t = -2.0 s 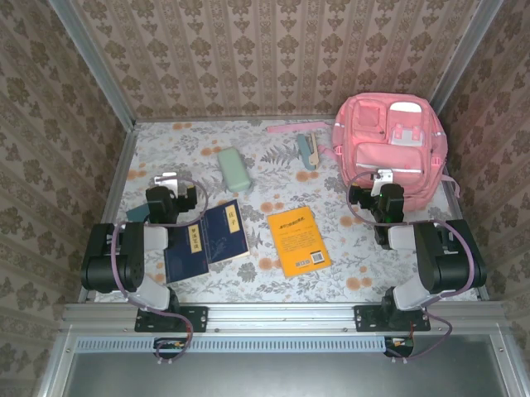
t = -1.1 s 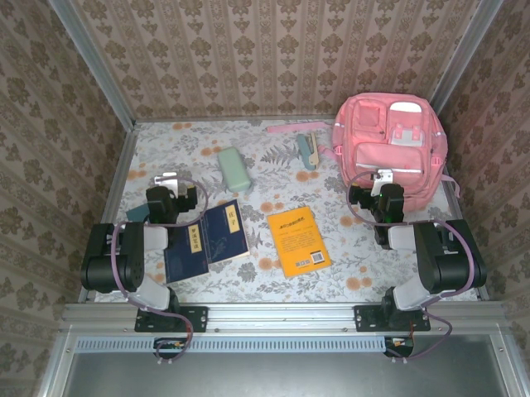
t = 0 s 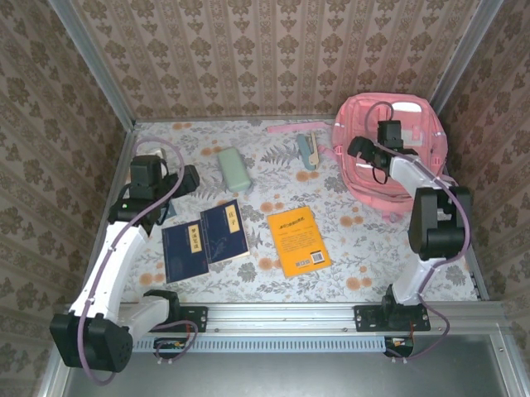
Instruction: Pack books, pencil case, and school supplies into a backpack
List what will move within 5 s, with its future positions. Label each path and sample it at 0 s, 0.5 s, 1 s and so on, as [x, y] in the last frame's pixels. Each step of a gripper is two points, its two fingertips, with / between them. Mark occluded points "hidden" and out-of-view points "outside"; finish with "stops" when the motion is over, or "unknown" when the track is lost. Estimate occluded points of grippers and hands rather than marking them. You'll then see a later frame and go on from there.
pink backpack: [389, 153] [388, 153] [334, 162] [330, 163] [325, 164] [325, 161] [309, 160] [310, 160] [312, 160] [313, 155] [308, 151]
yellow book: [299, 241] [299, 241] [290, 247] [288, 249] stops
blue and cream stapler: [308, 151] [308, 151] [272, 146] [268, 145] [263, 144] [262, 143] [257, 137] [257, 137] [254, 136] stops
mint green pencil case: [234, 170] [234, 170] [234, 170] [234, 170] [234, 170] [234, 170] hidden hidden [229, 169] [228, 167] [224, 164]
robot's left gripper: [162, 181]/[191, 171] [173, 187]/[202, 178] [177, 194]/[206, 186] [220, 201]/[248, 194] [276, 205]/[298, 201] [281, 196]/[281, 196] [249, 182]/[253, 181] [244, 190]/[262, 187] [254, 203]/[271, 198] [260, 191]/[262, 191] [240, 165]/[253, 163]
robot's right gripper: [355, 145]/[380, 155] [333, 154]/[358, 161] [266, 163]/[291, 162] [286, 162]/[313, 162] [326, 178]/[355, 182] [337, 174]/[365, 178] [341, 191]/[357, 193] [340, 196]/[357, 201] [349, 176]/[365, 189] [351, 177]/[352, 178] [335, 170]/[336, 171]

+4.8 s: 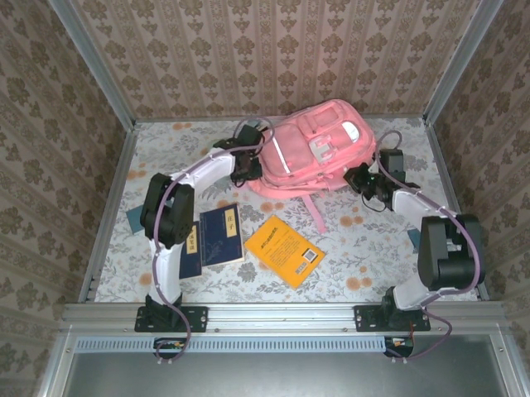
pink backpack: [311, 150] [303, 153] [295, 156] [296, 155] [300, 153] [301, 153] [301, 153] [300, 152] [300, 152] [301, 152] [315, 155]
mint green pencil case: [226, 165] [221, 162] [216, 158] stops
robot's left gripper: [251, 174]/[254, 173] [248, 173]/[267, 174] [287, 202]/[305, 208] [301, 197]/[319, 204] [302, 191]/[306, 192] [286, 195]/[286, 195] [292, 200]/[304, 202] [302, 193]/[317, 196] [307, 190]/[307, 190] [283, 192]/[283, 192] [261, 191]/[261, 191]
robot's right gripper: [344, 173]/[344, 174] [330, 173]/[330, 173] [332, 173]/[332, 174] [335, 172]/[335, 173] [336, 172]/[336, 173] [336, 175]/[337, 175] [335, 172]/[335, 172] [334, 170]/[334, 171] [333, 170]/[334, 171] [337, 170]/[338, 171] [356, 176]/[359, 180]

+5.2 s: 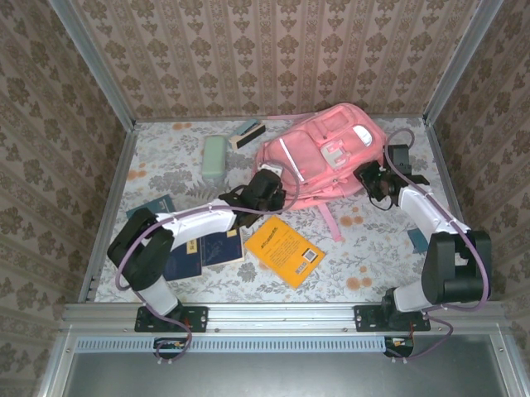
pink backpack: [321, 156] [320, 160] [320, 160] [320, 160] [320, 159] [320, 159] [323, 158] [335, 155] [347, 157] [344, 169] [344, 168]
robot's left gripper: [281, 192]/[281, 192] [300, 198]/[306, 200] [307, 204]/[315, 207] [307, 207]/[315, 211] [312, 209]/[312, 209] [313, 210]/[313, 210] [298, 207]/[298, 208] [273, 182]/[273, 182] [305, 204]/[305, 204] [327, 218]/[327, 218] [327, 220]/[327, 220]
robot's right gripper: [357, 170]/[364, 179] [353, 181]/[366, 195] [353, 186]/[367, 201] [351, 188]/[365, 202] [349, 188]/[363, 203] [325, 196]/[335, 210] [334, 200]/[335, 200] [352, 191]/[352, 191] [365, 170]/[377, 182] [355, 198]/[368, 212] [332, 215]/[342, 232]

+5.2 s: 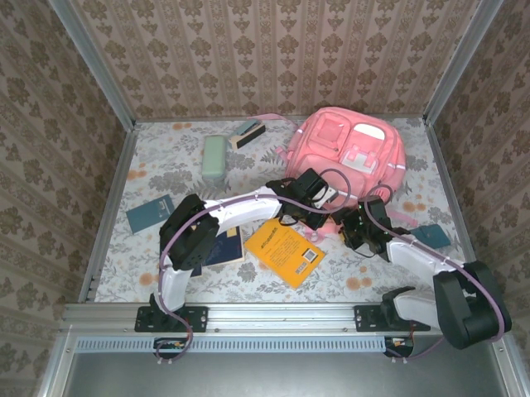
pink backpack: [344, 168] [349, 165] [355, 161] [355, 161] [354, 161] [354, 161] [354, 161] [355, 164] [355, 166] [356, 164] [360, 157]
robot's left gripper: [327, 221]/[327, 221] [319, 219]/[319, 219] [289, 178]/[289, 178] [296, 191]/[300, 192] [302, 193]/[310, 200] [302, 196]/[307, 204] [308, 195]/[309, 197] [313, 201]/[313, 202] [326, 221]/[326, 221] [315, 215]/[315, 215] [304, 185]/[305, 185]
robot's right gripper: [332, 214]/[338, 228] [348, 217]/[348, 218] [366, 204]/[366, 204] [364, 191]/[373, 204] [364, 191]/[374, 203] [364, 191]/[374, 204] [361, 195]/[372, 208] [348, 206]/[359, 222] [341, 211]/[346, 224] [346, 219]/[346, 220] [355, 216]/[355, 217]

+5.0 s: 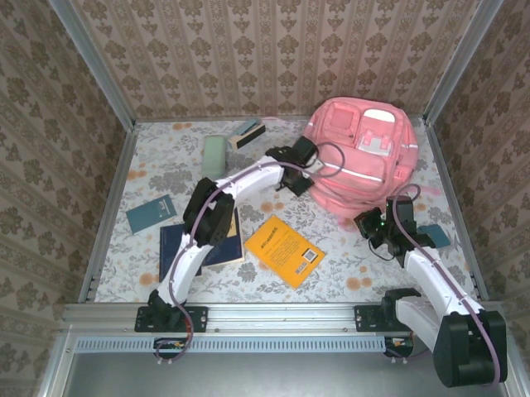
pink backpack: [360, 157] [354, 160] [363, 170] [364, 171] [364, 171] [366, 171] [364, 171] [358, 166] [354, 161] stops
robot's left gripper: [303, 184]/[303, 184] [302, 192]/[302, 192] [334, 217]/[334, 218] [330, 217]/[331, 218] [331, 215]/[331, 216] [312, 190]/[312, 190] [306, 177]/[309, 178] [276, 165]/[295, 171] [250, 199]/[272, 200] [246, 235]/[265, 228] [249, 245]/[265, 236]
robot's right gripper: [355, 217]/[355, 217] [349, 212]/[356, 222] [350, 205]/[355, 217] [350, 213]/[350, 213] [350, 214]/[350, 214] [352, 212]/[352, 212] [349, 209]/[349, 210] [322, 198]/[325, 202] [301, 191]/[315, 198] [291, 222]/[307, 222] [291, 232]/[308, 230]

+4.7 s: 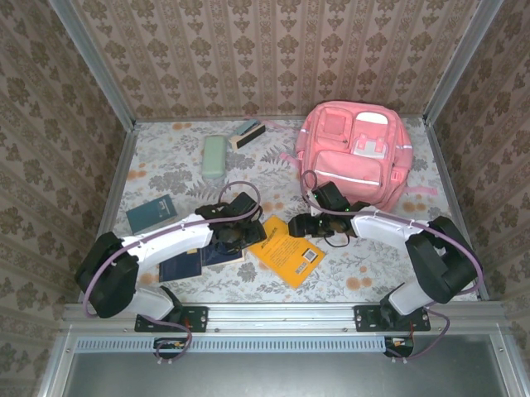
yellow book: [285, 251] [285, 251] [282, 248] [280, 245] [280, 243] [276, 240] [283, 234] [295, 208] [293, 191] [288, 188] [263, 187]
robot's left gripper: [245, 244]/[263, 236] [253, 255]/[269, 248] [267, 264]/[277, 259] [262, 247]/[267, 245] [260, 243]/[263, 242] [257, 241]/[260, 240] [262, 243]/[267, 241] [259, 213]/[275, 205] [275, 192]/[285, 183] [279, 182]/[279, 181] [254, 183]/[256, 181]
robot's right gripper: [289, 228]/[305, 227] [293, 233]/[311, 231] [293, 238]/[311, 235] [291, 238]/[307, 237] [287, 237]/[299, 240] [283, 226]/[291, 230] [279, 240]/[282, 241] [293, 209]/[295, 210] [291, 190]/[293, 191] [289, 186]/[291, 188] [303, 187]/[316, 190]

